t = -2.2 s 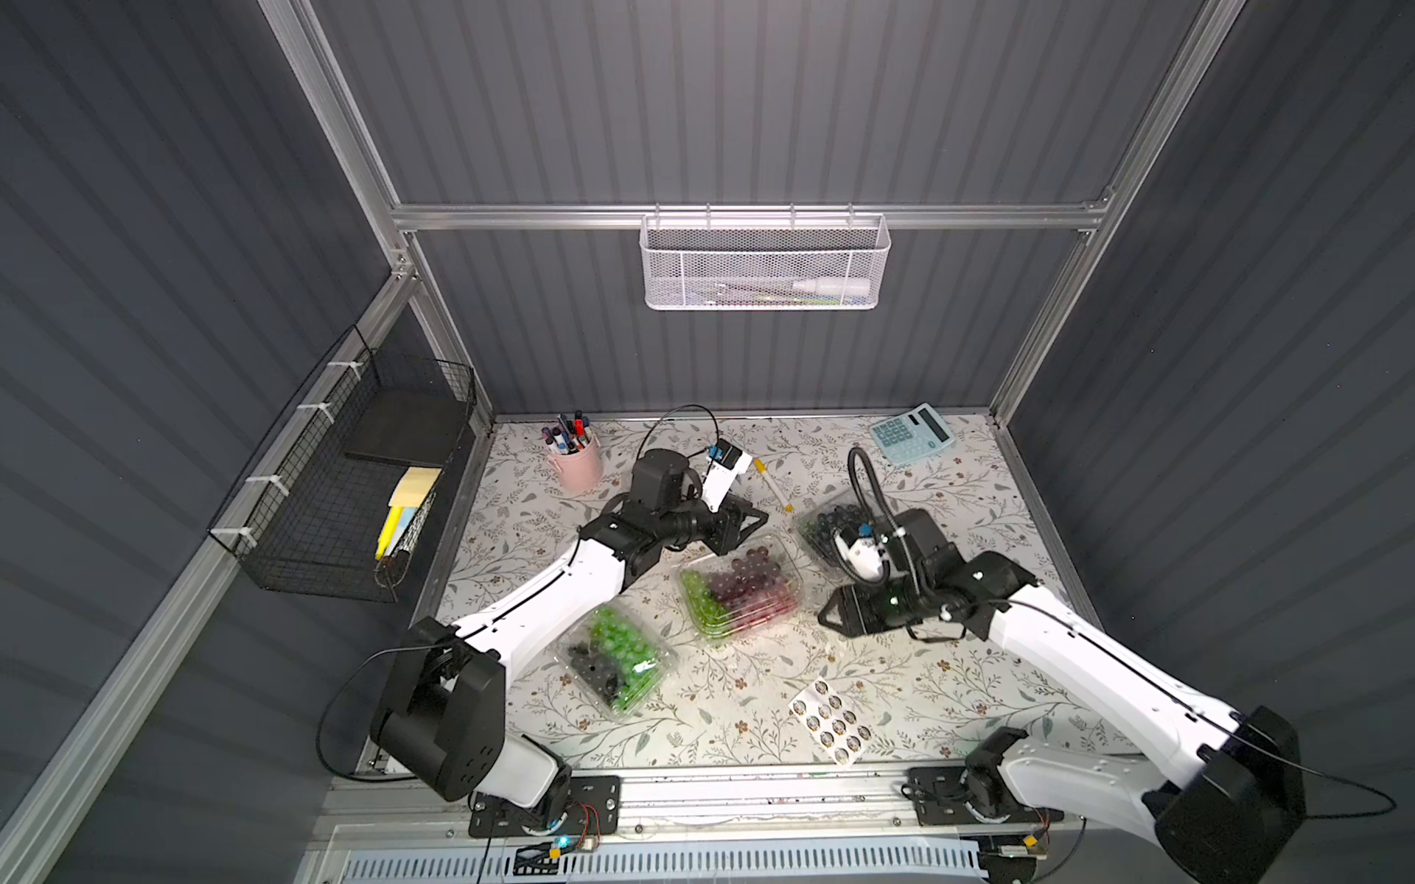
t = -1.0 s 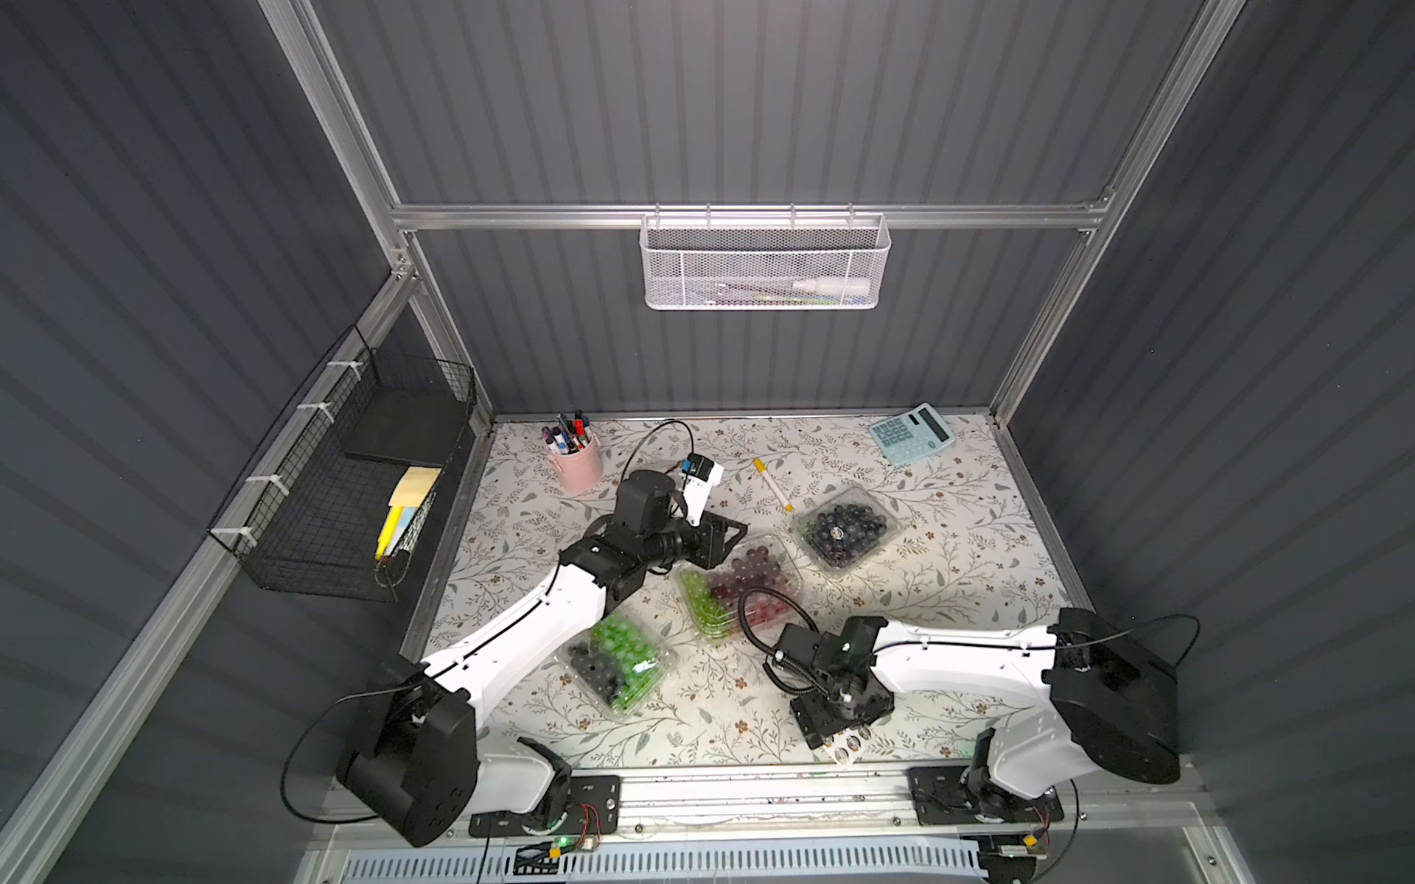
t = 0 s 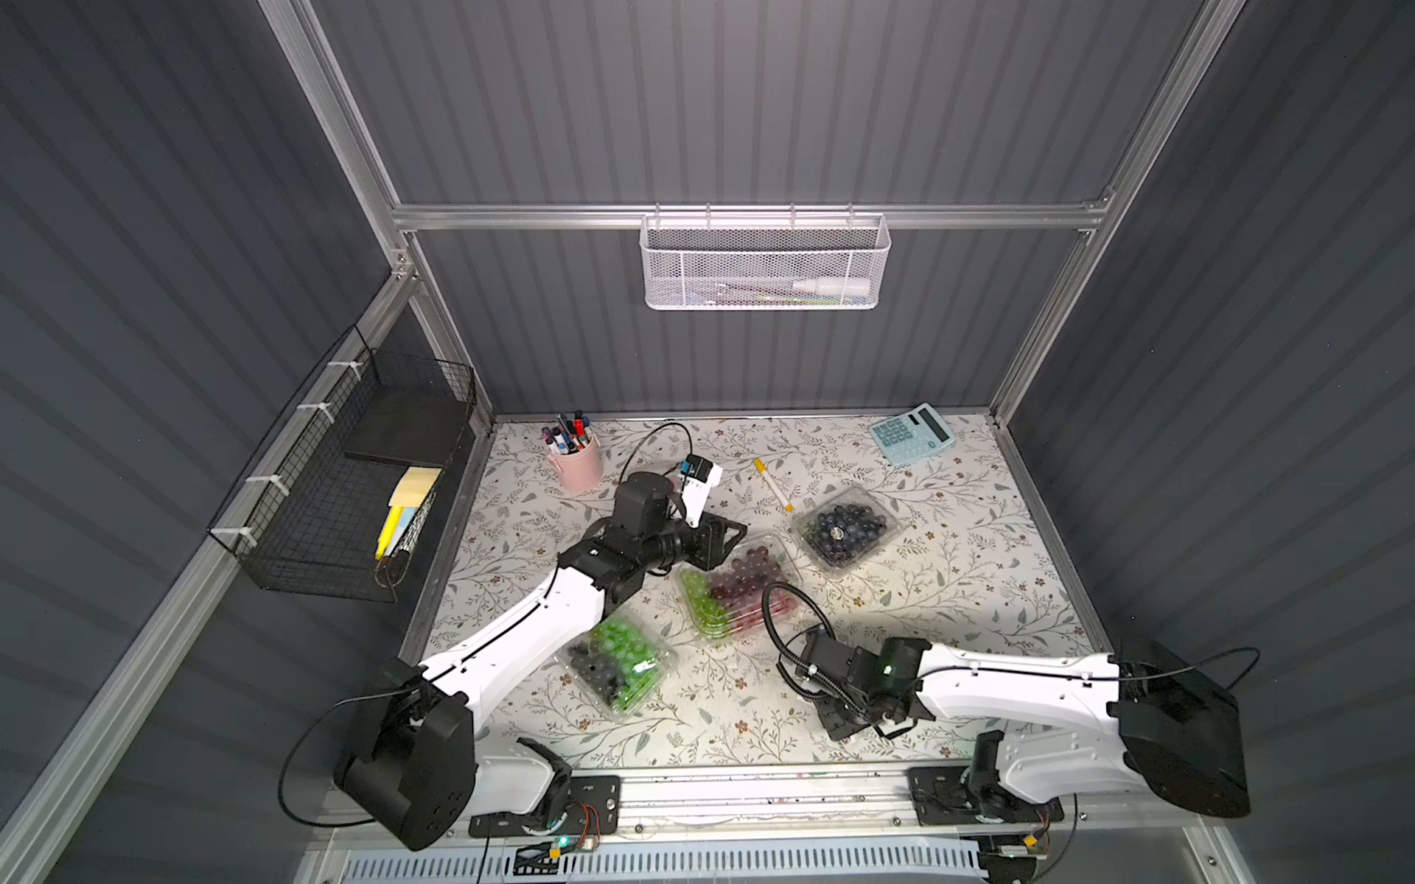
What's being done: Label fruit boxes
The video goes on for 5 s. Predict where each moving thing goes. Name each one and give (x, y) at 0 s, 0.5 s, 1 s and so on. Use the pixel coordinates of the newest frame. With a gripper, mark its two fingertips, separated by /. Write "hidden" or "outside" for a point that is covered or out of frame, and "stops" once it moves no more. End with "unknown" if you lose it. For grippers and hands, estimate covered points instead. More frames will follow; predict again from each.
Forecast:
white sticker sheet with round labels: hidden (823, 654) (820, 590) (806, 553) (801, 546) (801, 550) (795, 563) stops
robot's left gripper: (727, 523)/(746, 531) (733, 527)/(751, 535) (772, 533)/(787, 548) (791, 543)/(799, 560) (800, 548)/(802, 553) (800, 554)/(800, 555) (787, 563)/(788, 564) (781, 561)/(781, 562) stops
robot's right gripper: (828, 715)/(841, 708) (824, 689)/(836, 683) (822, 612)/(833, 605) (798, 573)/(808, 567) (795, 563)/(804, 557) (803, 569)/(826, 551) (816, 582)/(834, 558) (813, 582)/(818, 568) (801, 570)/(806, 555) stops

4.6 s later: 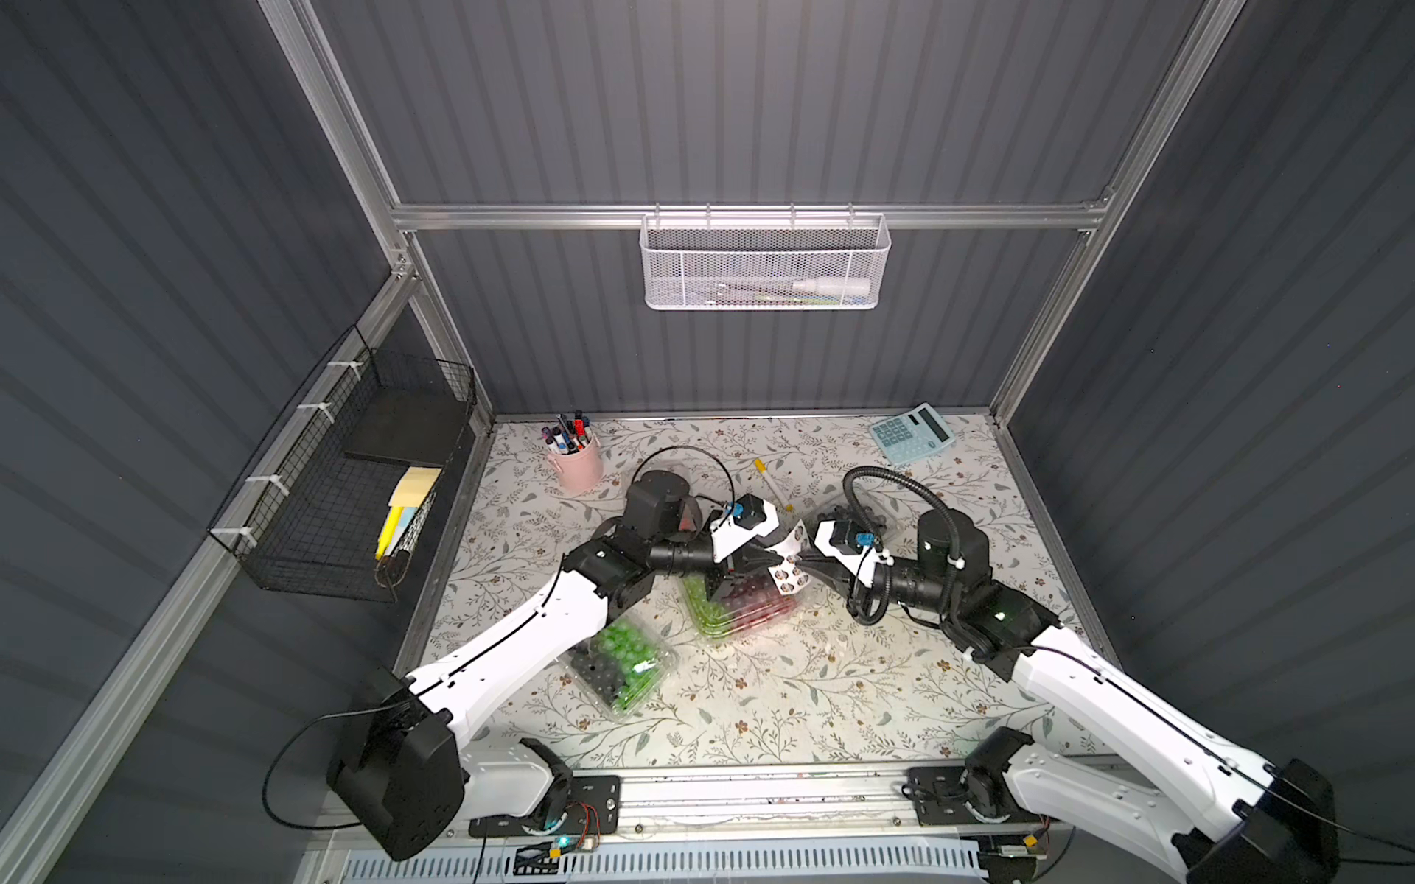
white sticker sheet with round labels: (787, 559) (787, 553) (781, 547) (783, 550) (783, 550) (783, 548) (783, 545) (749, 533) (699, 517) (686, 514) (683, 513)
robot's left gripper: (781, 559)/(782, 560) (778, 549)/(778, 550) (777, 547)/(777, 548) (778, 549)/(779, 551) (779, 550)/(779, 551) (779, 550)/(780, 551) (779, 545)/(780, 546) (758, 530)/(758, 531) (694, 503)/(695, 504) (680, 506)/(681, 506) (680, 505)/(681, 505)
robot's right gripper: (797, 564)/(799, 557) (798, 563)/(798, 562) (799, 564)/(804, 548) (793, 559)/(797, 547) (791, 558)/(795, 547) (792, 551)/(792, 550) (792, 556)/(792, 555) (791, 566)/(791, 566) (766, 563)/(766, 563) (762, 577)/(763, 577) (770, 580)/(775, 580)

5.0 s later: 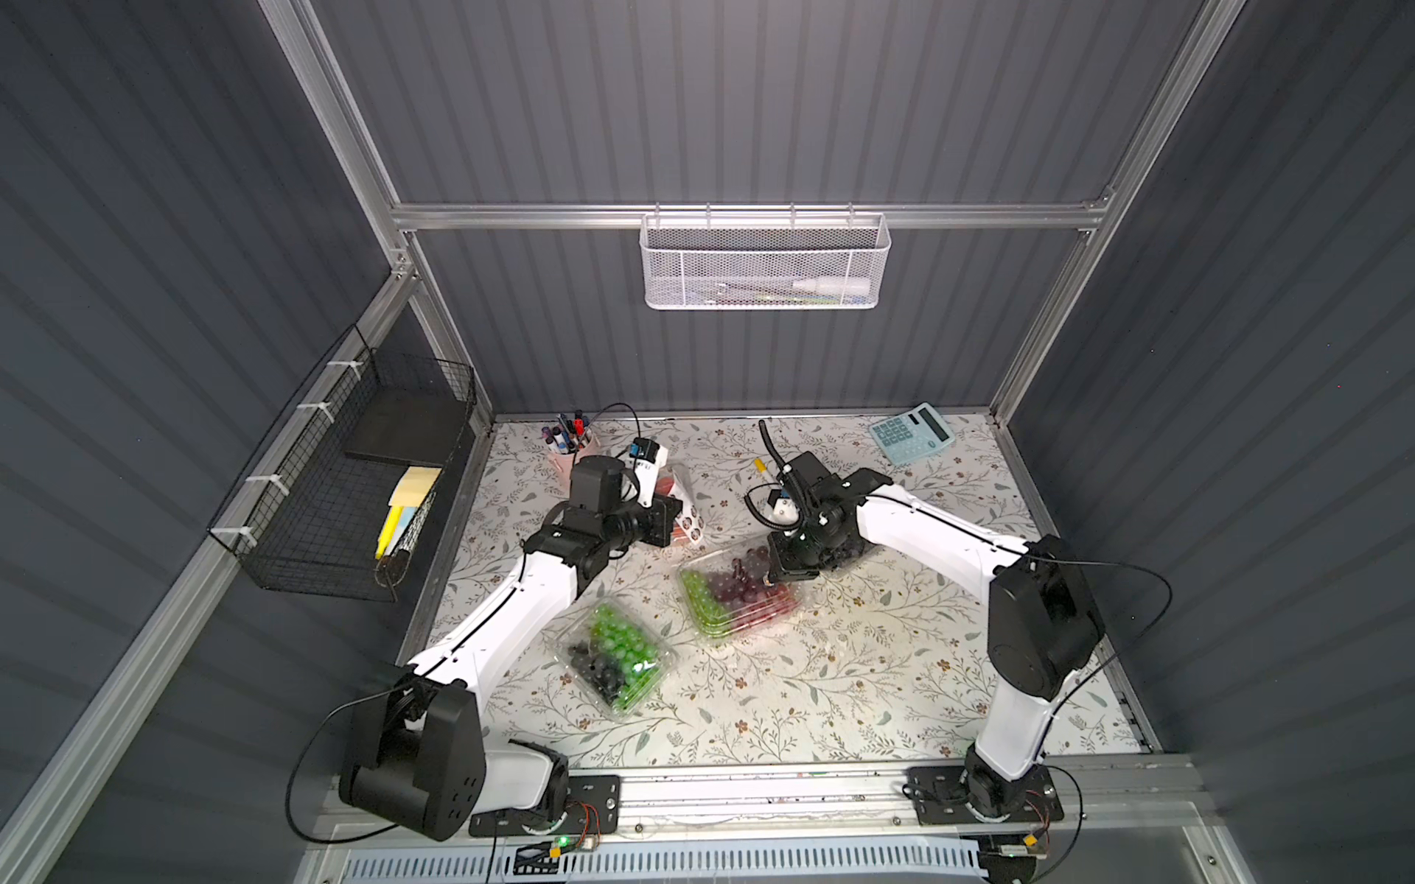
white sticker sheet with round labels: (683, 513) (681, 513) (707, 522) (745, 548) (747, 556) (751, 561) (753, 554) (754, 546) (758, 550) (756, 544) (757, 527)
robot's left gripper: (680, 505)/(681, 505) (678, 505)/(679, 505) (702, 515)/(703, 515) (727, 545)/(728, 546) (732, 556)/(732, 557) (734, 559)/(734, 560) (742, 557)/(741, 569) (744, 562)/(744, 563) (754, 565)/(754, 566) (756, 557)/(756, 558) (754, 546)/(754, 547)
robot's right gripper: (770, 580)/(775, 580) (772, 581)/(786, 578) (791, 555)/(812, 550) (781, 562)/(803, 532) (762, 579)/(770, 548) (765, 572)/(766, 563) (767, 559)/(767, 559) (769, 545)/(769, 544) (763, 557)/(763, 557) (763, 550)/(763, 550) (780, 546)/(785, 534)

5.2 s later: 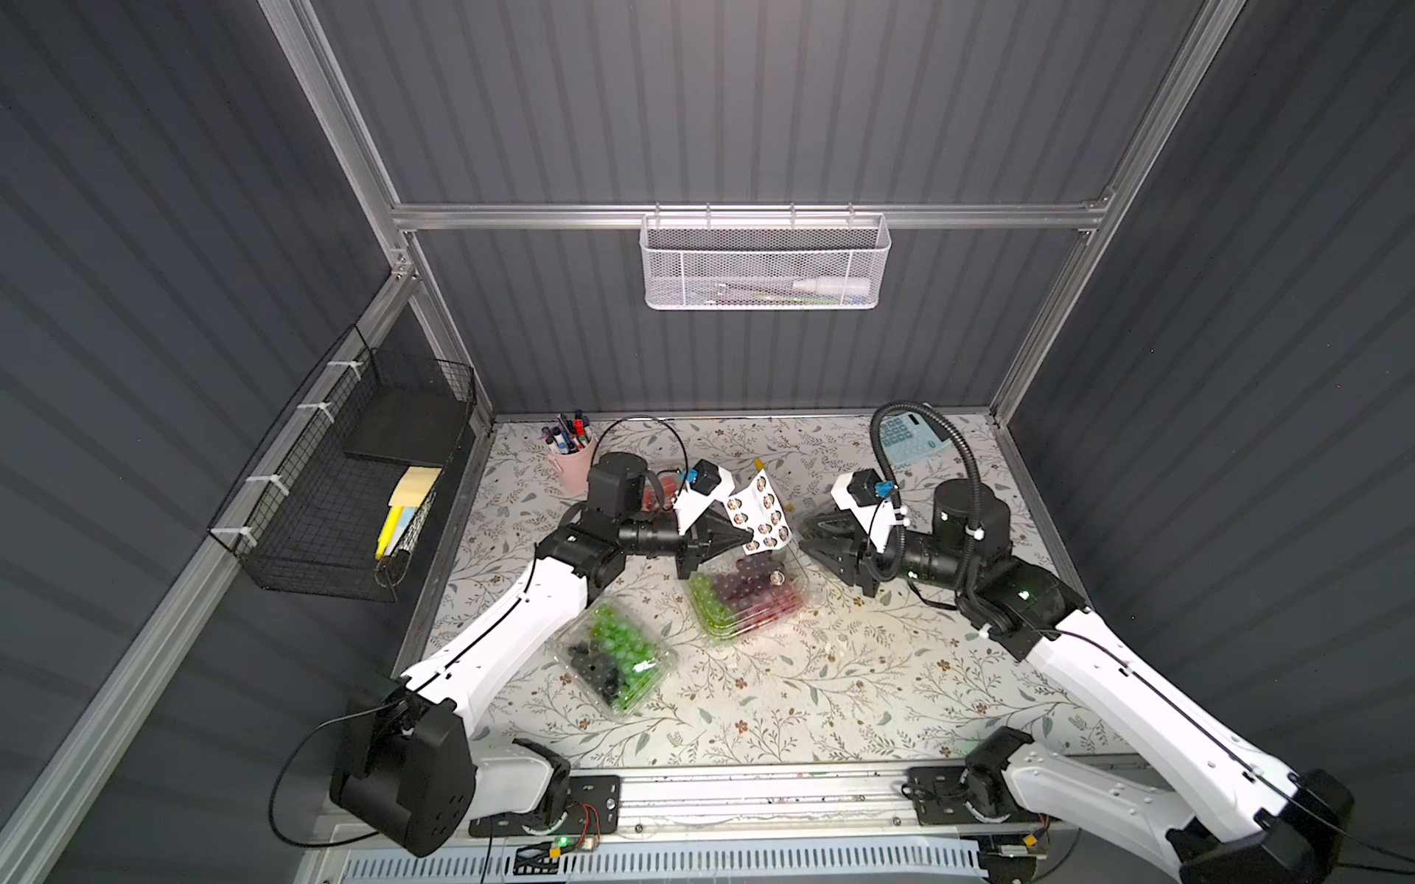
white sticker sheet with round labels: (756, 513) (756, 508) (754, 508) (752, 508) (754, 506) (756, 509) (754, 503) (736, 495) (675, 480) (615, 464) (603, 462)
robot's left gripper: (752, 537)/(752, 538) (751, 533)/(751, 534) (751, 533)/(751, 534) (751, 532)/(751, 533) (750, 529)/(750, 530) (750, 527)/(751, 528) (751, 528)/(751, 529) (743, 517)/(744, 517) (668, 486)/(669, 487) (614, 486)/(615, 486) (614, 487)/(615, 487)
robot's right gripper: (800, 544)/(810, 523) (788, 546)/(796, 523) (771, 533)/(777, 513) (765, 525)/(767, 516) (765, 523)/(765, 523) (763, 532)/(763, 532) (765, 531)/(765, 531) (768, 538)/(768, 537) (727, 503)/(728, 503) (678, 495)/(679, 495) (668, 512)/(668, 512)

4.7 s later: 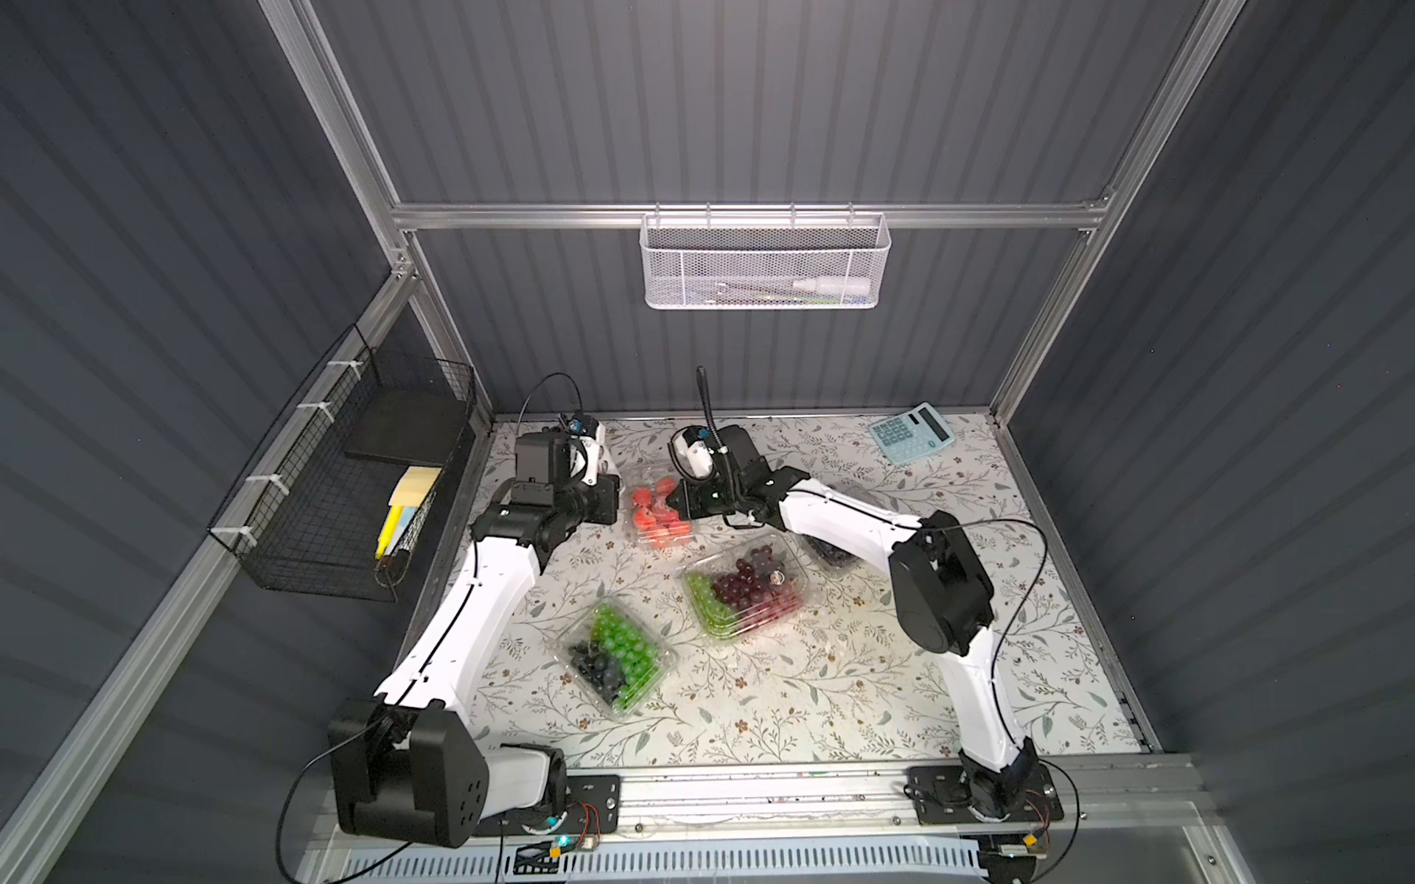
white sticker sheet with round labels: (599, 460) (605, 463) (611, 465) (647, 480) (712, 504) (734, 517) (735, 523) (734, 523) (734, 520) stops
robot's left gripper: (612, 486)/(613, 486) (614, 487)/(616, 487) (617, 488)/(618, 488) (647, 491)/(648, 491) (707, 520)/(707, 521) (726, 541)/(726, 542) (730, 551)/(730, 552) (732, 551)/(732, 552) (733, 547)/(733, 556) (736, 537)/(736, 538) (743, 532)/(743, 533)
robot's right gripper: (666, 501)/(667, 501) (671, 512)/(671, 512) (670, 502)/(679, 500) (691, 483)/(708, 477) (750, 524)/(772, 506) (775, 548)/(794, 519) (767, 555)/(774, 533) (764, 545)/(765, 543) stops

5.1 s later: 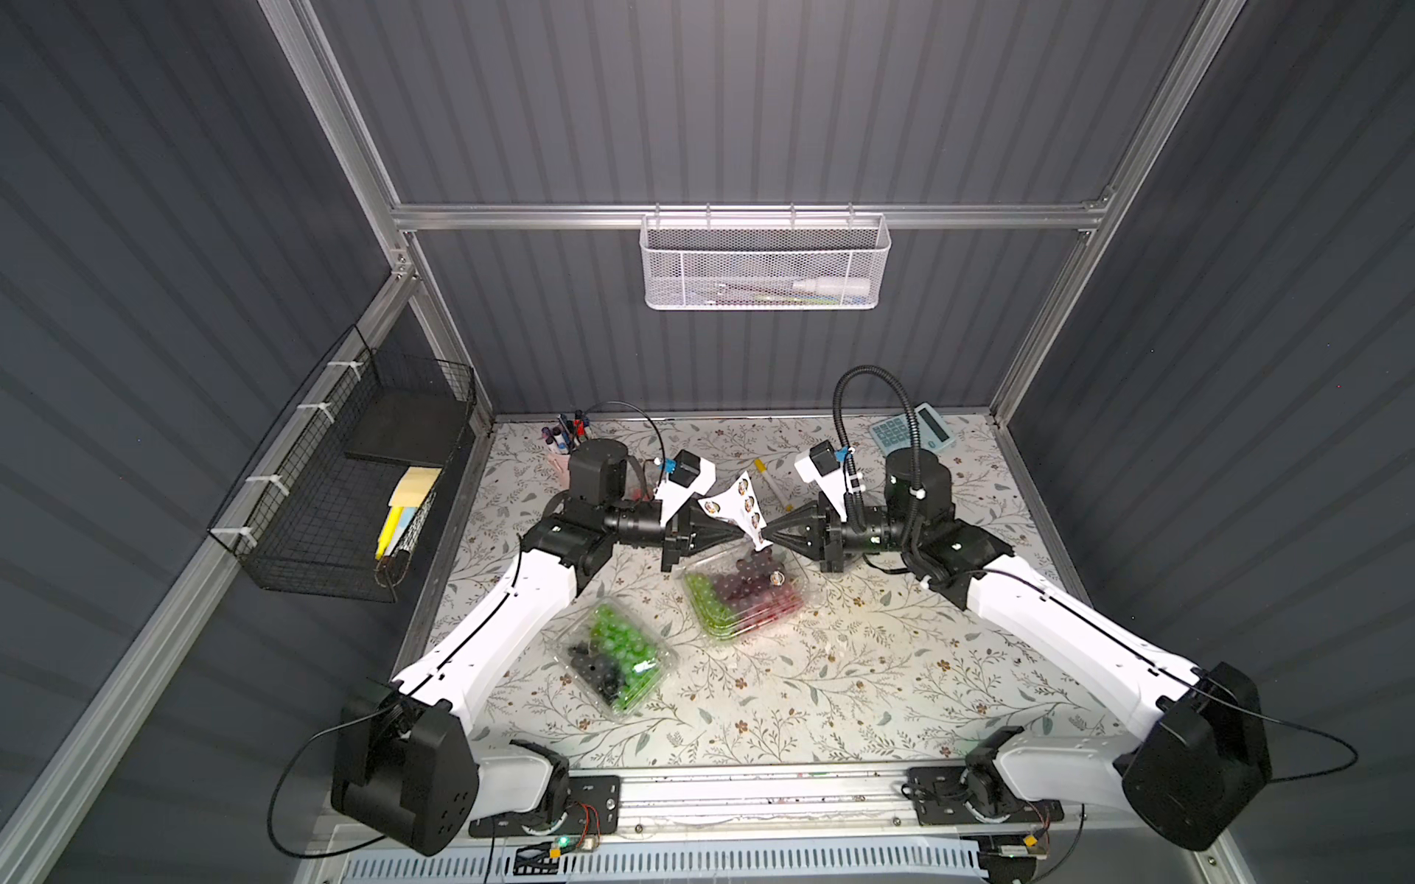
robot's right gripper: (763, 532)/(763, 532) (778, 522)/(778, 521) (775, 520)/(775, 519) (794, 525)/(805, 510) (791, 539)/(801, 517) (769, 533)/(777, 509) (769, 523)/(771, 516) (770, 520)/(770, 520) (769, 523)/(769, 523) (764, 540)/(764, 540) (774, 533)/(780, 515)

